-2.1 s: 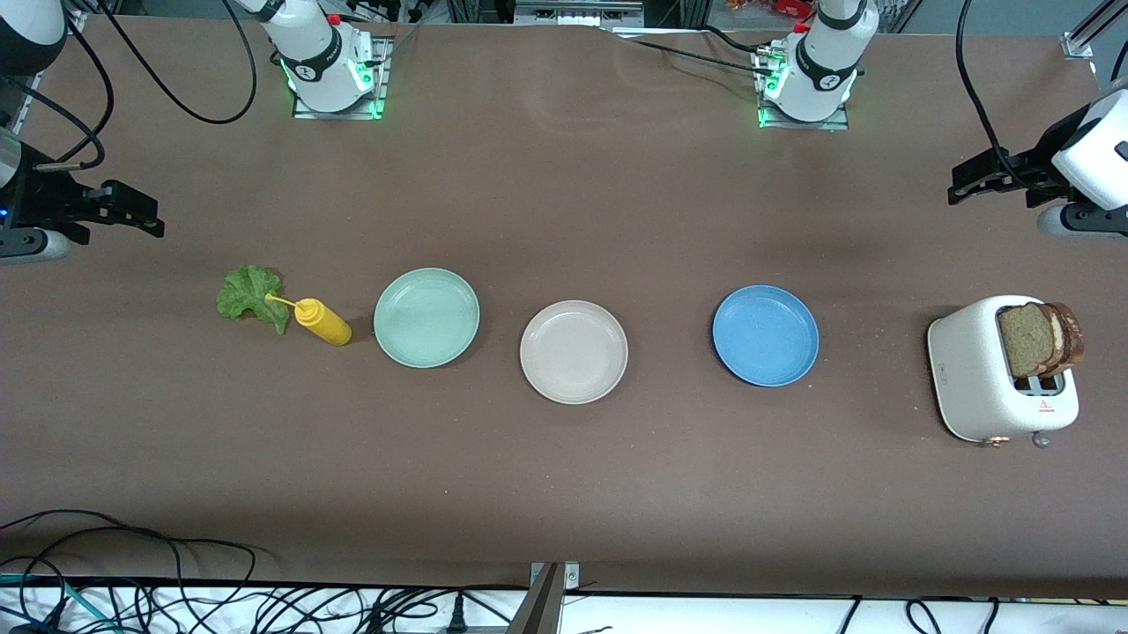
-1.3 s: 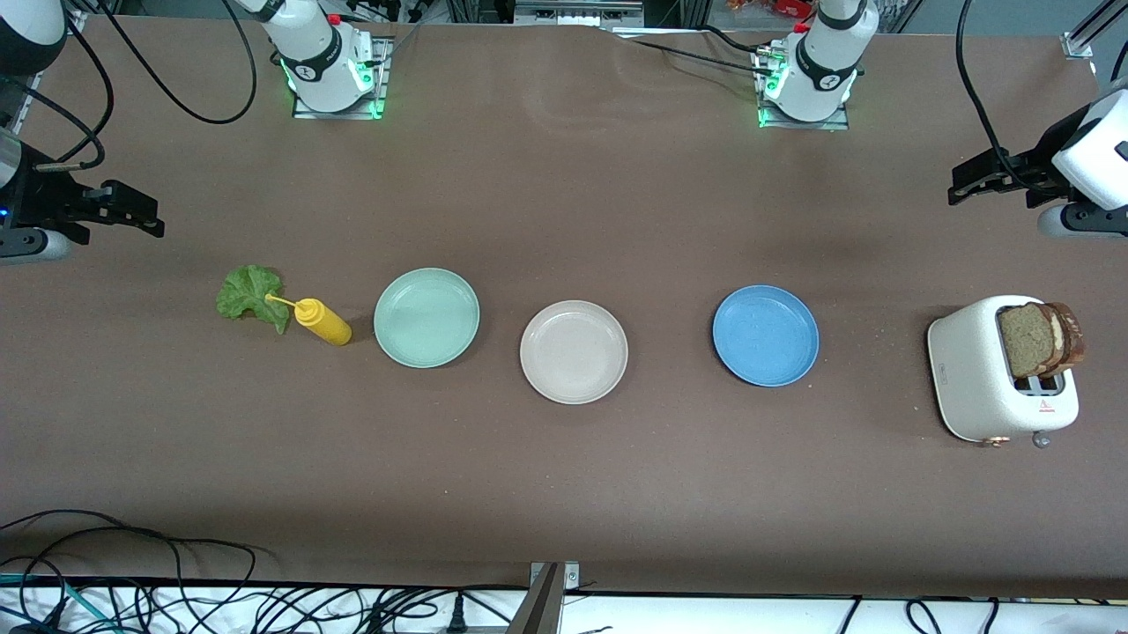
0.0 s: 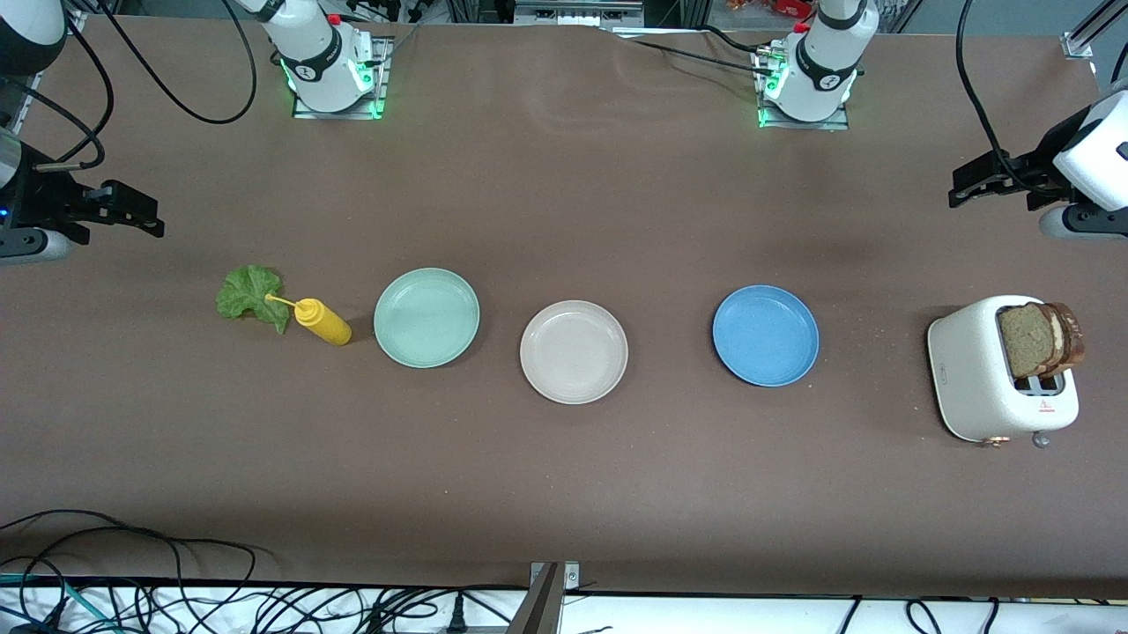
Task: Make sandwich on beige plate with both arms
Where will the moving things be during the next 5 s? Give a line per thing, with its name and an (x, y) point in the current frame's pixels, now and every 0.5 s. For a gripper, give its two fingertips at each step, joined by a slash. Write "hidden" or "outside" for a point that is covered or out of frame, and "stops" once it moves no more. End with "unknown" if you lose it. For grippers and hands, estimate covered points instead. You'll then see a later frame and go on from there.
robot's left gripper: (953, 199)/(1025, 202) (954, 199)/(1026, 202) (954, 199)/(1025, 202) (953, 200)/(1025, 203) (950, 233)/(1019, 234) (979, 275)/(1043, 277) (991, 316)/(1054, 320) (989, 331)/(1049, 335) (1002, 330)/(1063, 334) (1011, 336)/(1072, 339) (994, 341)/(1054, 346)

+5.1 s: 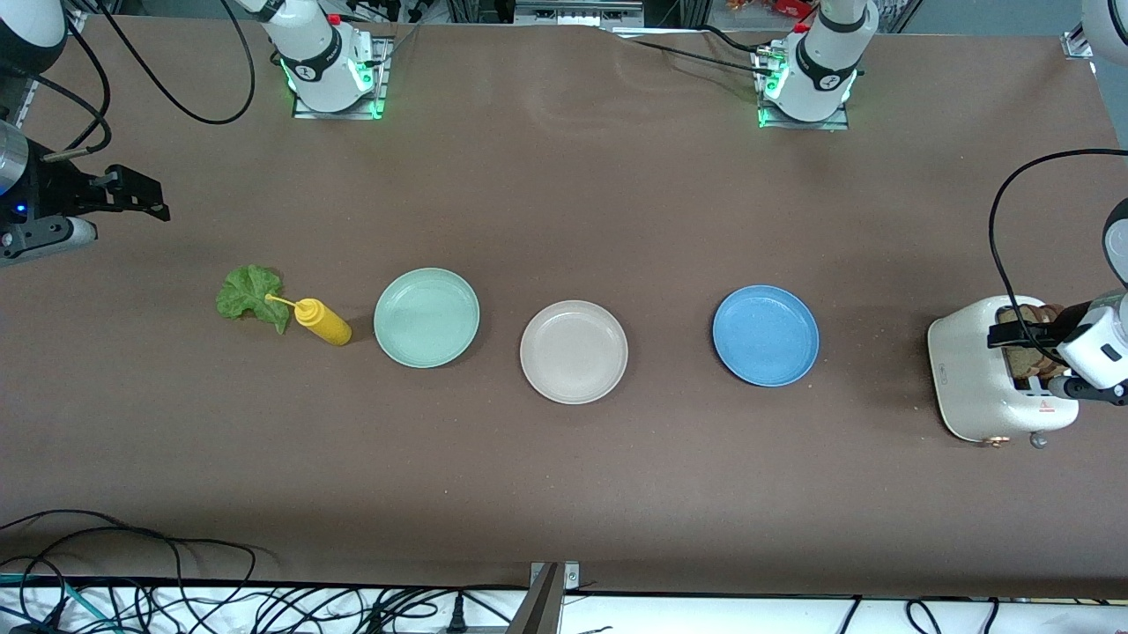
bread slice: (1024, 342) (1024, 342) (1024, 342) (1024, 342) (1024, 342) (1024, 342) (1024, 342) (1036, 346) (961, 340) (852, 330) (732, 309)
robot's left gripper: (991, 341)/(1051, 347) (1004, 338)/(1064, 342) (1009, 339)/(1069, 344) (1020, 341)/(1079, 346) (995, 350)/(1040, 356) (1008, 346)/(1039, 350) (1024, 343)/(1032, 344) (1057, 339)/(1065, 341) (986, 342)/(992, 345) (873, 330)/(877, 331) (748, 309)/(752, 311)

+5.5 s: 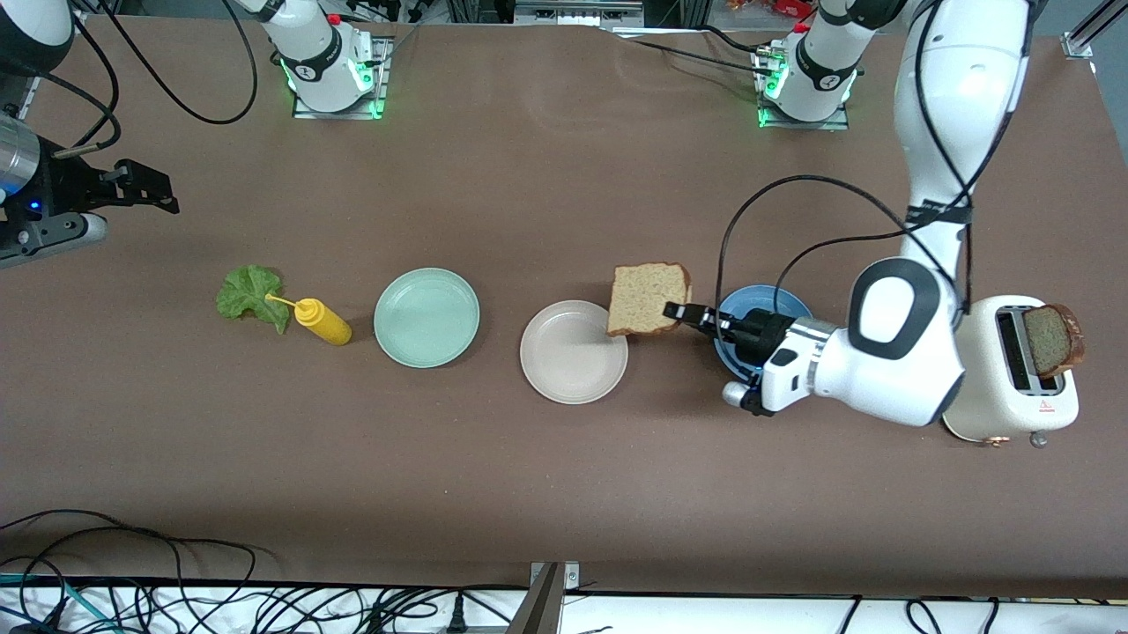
bread slice: (649, 298) (583, 323) (574, 334) (573, 338) (578, 342) (589, 348) stops
robot's left gripper: (667, 306)/(669, 308) (596, 328)/(599, 329) (590, 343)/(593, 344) (584, 342)/(588, 343) (590, 346)/(593, 347) (597, 351)/(608, 354) (602, 354)/(631, 362) (619, 361)/(651, 370) (661, 375)/(699, 384) (722, 375)/(768, 386) (806, 358)/(859, 368)

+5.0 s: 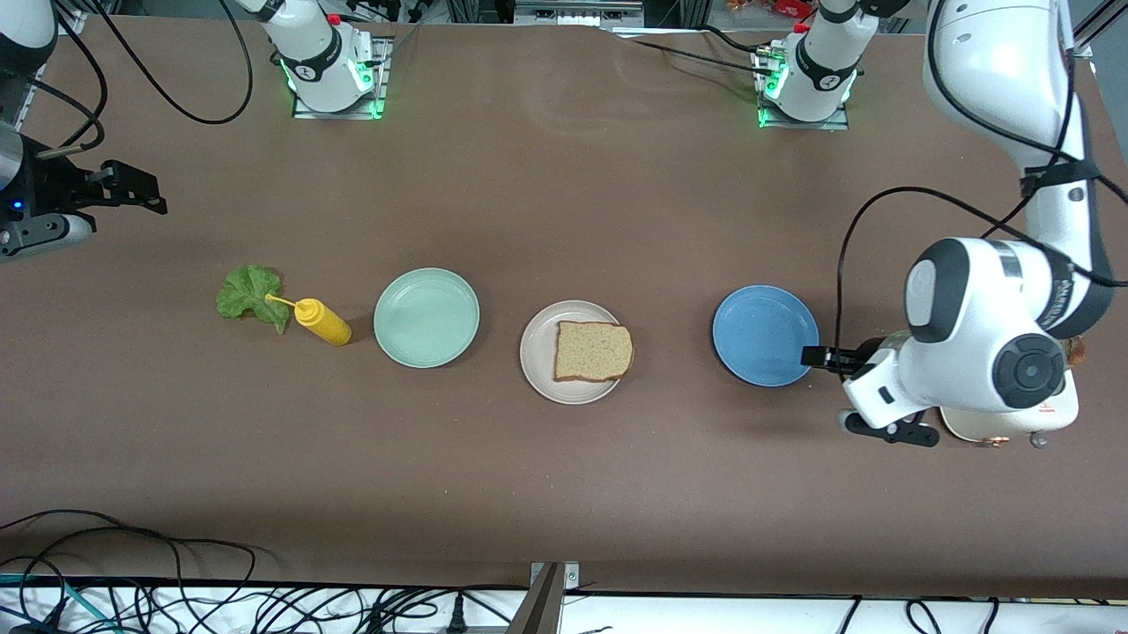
green lettuce leaf: (252, 296) (252, 296) (252, 296) (252, 296) (252, 296) (252, 296) (252, 296) (250, 296) (224, 297) (235, 296) (305, 299)
robot's left gripper: (808, 358)/(860, 368) (873, 340)/(931, 348) (924, 311)/(989, 318) (947, 285)/(1015, 293) (943, 251)/(1010, 260) (924, 236)/(989, 248) (934, 220)/(1002, 232) (952, 222)/(1022, 233) stops
robot's right gripper: (95, 224)/(161, 208) (94, 224)/(160, 208) (94, 227)/(160, 212) (125, 264)/(186, 255) (141, 297)/(195, 295) (198, 279)/(244, 281) (216, 291)/(257, 293) (242, 295)/(254, 296) (224, 302)/(231, 302) (189, 283)/(195, 284) (325, 300)/(330, 303)

